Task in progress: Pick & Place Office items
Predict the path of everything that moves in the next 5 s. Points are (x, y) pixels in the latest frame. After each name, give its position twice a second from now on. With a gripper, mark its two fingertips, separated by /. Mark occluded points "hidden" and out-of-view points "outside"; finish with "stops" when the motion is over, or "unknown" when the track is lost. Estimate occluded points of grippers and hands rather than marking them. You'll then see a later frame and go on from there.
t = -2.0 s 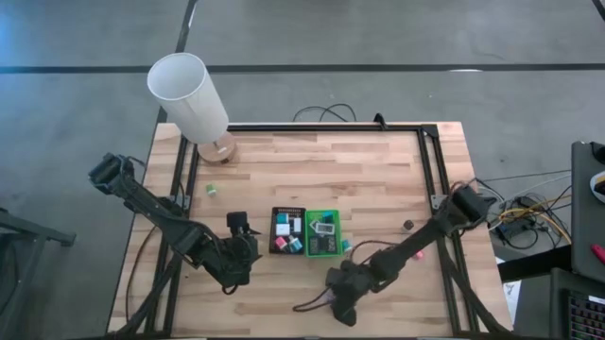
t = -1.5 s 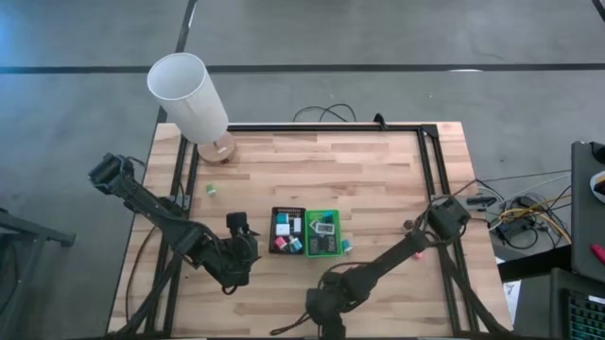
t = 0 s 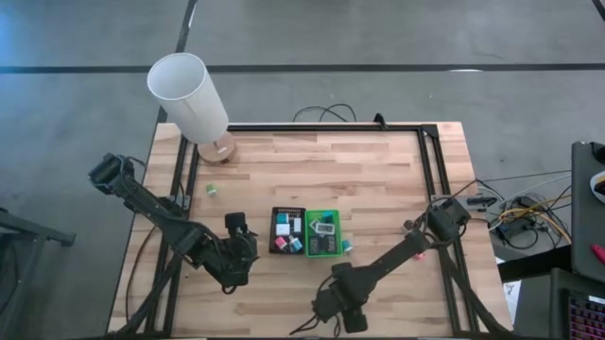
purple pencil sharpener: hidden hidden hidden (339, 265) (326, 261) (317, 269) (312, 268) (305, 262) (302, 261) stops
robot's left gripper: (258, 235)/(259, 255) (258, 235)/(259, 255) (257, 235)/(259, 254) (276, 239)/(278, 259) (302, 246)/(300, 267) (307, 245)/(303, 267) (308, 247)/(303, 270) (309, 243)/(305, 266) (310, 243)/(306, 264) (309, 250)/(306, 261) (307, 253)/(305, 262)
robot's right gripper: (349, 307)/(347, 297) (354, 299)/(352, 289) (347, 278)/(346, 267) (334, 268)/(334, 257) (323, 260)/(324, 250) (313, 272)/(312, 262) (308, 270)/(307, 260) (301, 265)/(300, 255) (298, 265)/(297, 254) (298, 263)/(296, 254) (295, 264)/(294, 247)

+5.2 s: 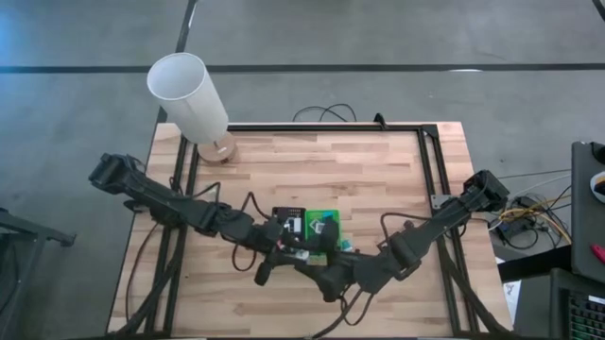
purple pencil sharpener: (301, 255) (290, 240) (278, 228) (279, 227) (283, 225) (282, 227) stops
robot's left gripper: (307, 253)/(305, 262) (294, 233)/(293, 243) (280, 225)/(280, 234) (282, 222)/(282, 231) (288, 222)/(288, 230) (292, 219)/(294, 226) (295, 218)/(298, 231) stops
robot's right gripper: (295, 265)/(294, 246) (300, 261)/(300, 240) (312, 260)/(313, 239) (319, 258)/(321, 237) (328, 256)/(329, 237) (328, 255)/(329, 237) (327, 254)/(329, 237) (327, 251)/(329, 235) (370, 243)/(375, 227) (371, 245)/(379, 230) (368, 252)/(372, 238)

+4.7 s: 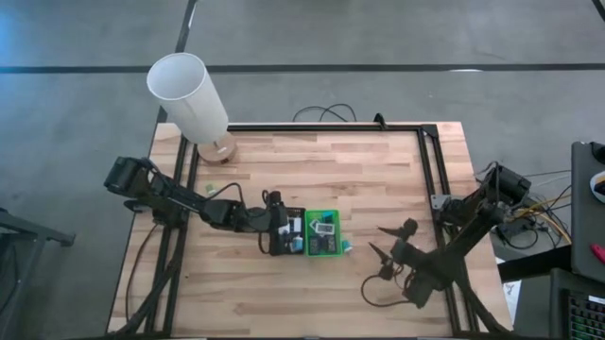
blue pencil sharpener: (346, 246) (346, 246) (346, 246) (346, 244) (346, 243) (345, 240) (343, 236) (341, 233) (339, 228) (335, 226) (330, 229)
robot's left gripper: (299, 216)/(301, 233) (299, 216)/(300, 233) (297, 216)/(299, 233) (296, 217)/(298, 233) (294, 217)/(296, 234) (294, 217)/(296, 233) (294, 217)/(296, 233) (294, 217)/(296, 233) (294, 217)/(296, 234) (297, 216)/(299, 232) (311, 213)/(312, 231)
robot's right gripper: (369, 241)/(376, 228) (363, 257)/(363, 243) (351, 260)/(353, 247) (343, 255)/(346, 243) (344, 249)/(348, 237) (344, 246)/(348, 235) (345, 241)/(346, 239) (345, 239)/(345, 238) (345, 230)/(345, 230) (341, 229)/(341, 229) (335, 232)/(335, 232)

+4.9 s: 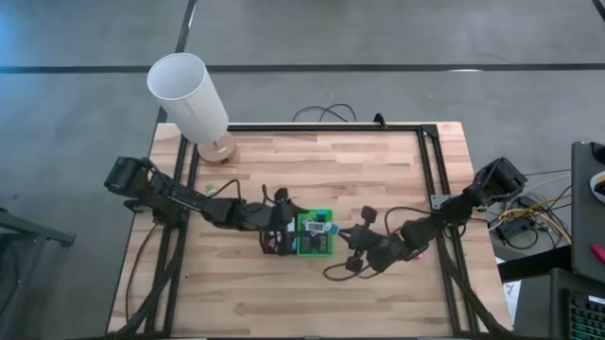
robot's left gripper: (309, 214)/(311, 231) (312, 215)/(312, 233) (313, 221)/(312, 239) (323, 225)/(322, 244) (325, 225)/(323, 243) (325, 223)/(324, 242) (326, 223)/(325, 242) (325, 226)/(325, 239) stops
robot's right gripper: (336, 231)/(336, 231) (332, 233)/(332, 233) (330, 235)/(330, 235) (330, 235)/(330, 235) (330, 236)/(330, 236) (330, 236)/(330, 236) (330, 236)/(330, 236) (330, 236)/(330, 235) (330, 235)/(330, 235) (331, 236)/(331, 235) (329, 242)/(331, 234)

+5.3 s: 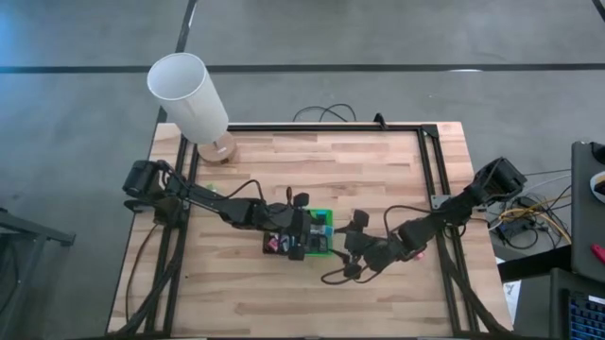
blue pencil sharpener: (326, 230) (316, 223) (294, 220) (280, 225) (278, 226) (272, 230) hidden hidden hidden hidden hidden
robot's left gripper: (325, 227)/(324, 234) (315, 219)/(315, 226) (289, 211)/(290, 217) (278, 219)/(279, 225) (278, 212)/(283, 231) (312, 205)/(314, 227) (312, 213)/(312, 236) stops
robot's right gripper: (329, 248)/(332, 232) (331, 249)/(335, 229) (334, 245)/(339, 227) (334, 245)/(339, 227) (334, 245)/(339, 227) (347, 237)/(353, 220) (403, 236)/(415, 224) (409, 236)/(421, 225) (405, 230)/(418, 220) (405, 239)/(413, 225) (409, 237)/(415, 222)

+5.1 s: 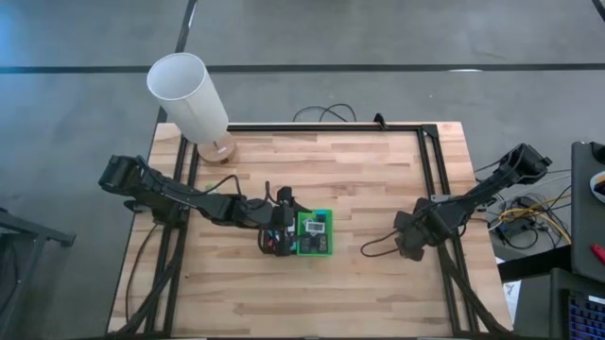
black pencil sharpener: hidden hidden hidden hidden hidden (357, 218) (334, 225) (316, 232) (315, 234) (313, 235) (310, 230)
robot's right gripper: (408, 238)/(414, 222) (405, 235)/(410, 220) (401, 233)/(407, 220) (404, 232)/(407, 225) (389, 232)/(392, 226) (353, 223)/(354, 214) (331, 223)/(331, 217) (313, 234)/(311, 229) (314, 235)/(313, 229) (312, 237)/(311, 231) (308, 229)/(307, 223)

